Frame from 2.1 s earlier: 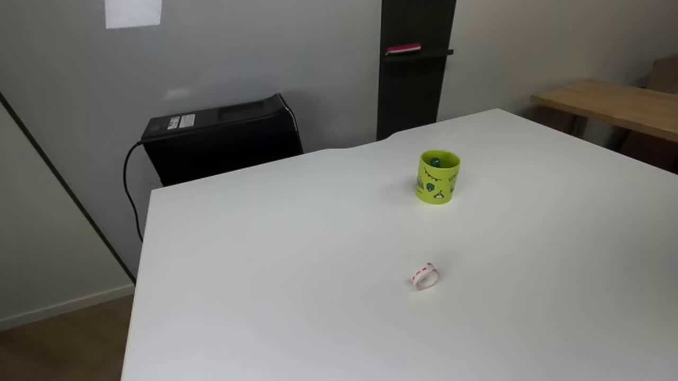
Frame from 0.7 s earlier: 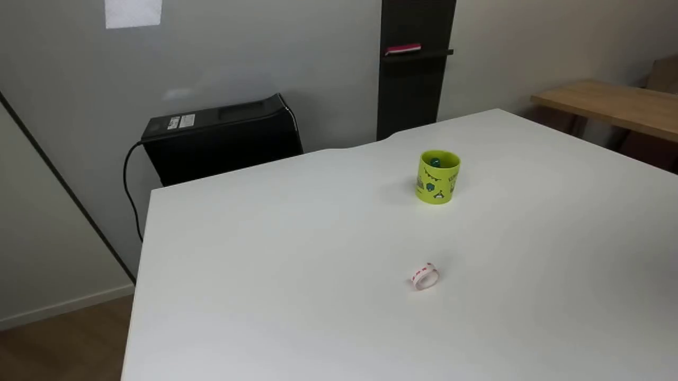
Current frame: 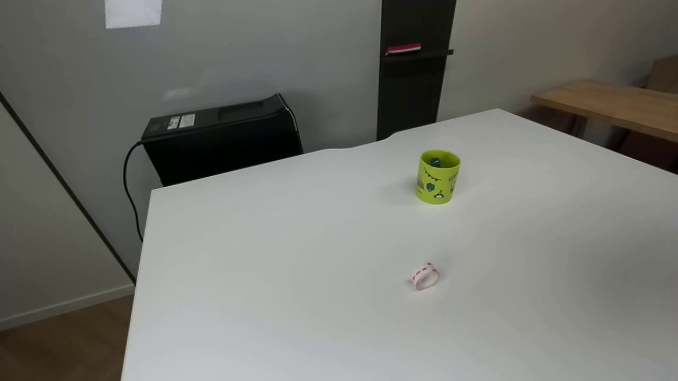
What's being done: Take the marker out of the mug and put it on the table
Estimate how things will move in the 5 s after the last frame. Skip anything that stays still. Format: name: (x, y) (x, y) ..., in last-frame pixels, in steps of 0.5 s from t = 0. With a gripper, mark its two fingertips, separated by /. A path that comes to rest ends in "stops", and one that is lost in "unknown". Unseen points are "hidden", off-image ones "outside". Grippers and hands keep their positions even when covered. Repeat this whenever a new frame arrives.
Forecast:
gripper: outside (669, 120)/outside (607, 126)/(604, 155) (594, 130)/(590, 159) (592, 123)/(587, 152) (572, 79)/(559, 106) (533, 62)/(515, 86) (495, 68)/(476, 91) (467, 84)/(449, 107) (455, 100)/(437, 124) (452, 116)/(435, 140)

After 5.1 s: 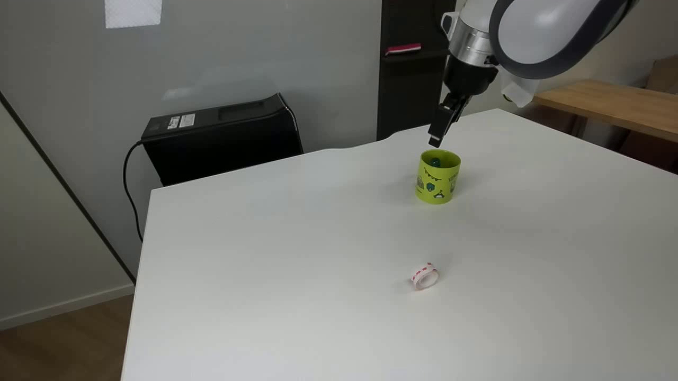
green marker: (435, 177) (435, 177) (435, 177) (435, 177) (435, 177) hidden hidden hidden (441, 169) (444, 155) (441, 142)
gripper: (451, 120)/(434, 144) (448, 128)/(431, 152) (447, 133)/(430, 157) (446, 136)/(429, 160) (443, 142)/(430, 160) (439, 149)/(435, 154) (447, 143)/(437, 158) (451, 144)/(439, 160) (446, 152)/(443, 156) (447, 144)/(444, 148) (457, 112)/(454, 116)

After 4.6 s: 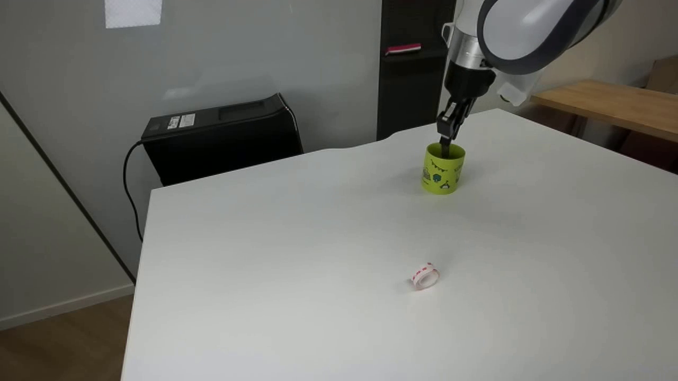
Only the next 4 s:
green marker: (445, 151) (440, 140) (434, 134) (432, 155) (430, 168) (423, 183) (414, 194) (424, 220) (452, 217)
gripper: (448, 138)/(445, 142) (459, 107)/(455, 111) (438, 121)/(435, 126) (438, 140)/(436, 145) (441, 162)/(439, 167) (423, 176)/(421, 182) (416, 190)/(413, 196) (421, 185)/(413, 205) (441, 168)/(421, 198)

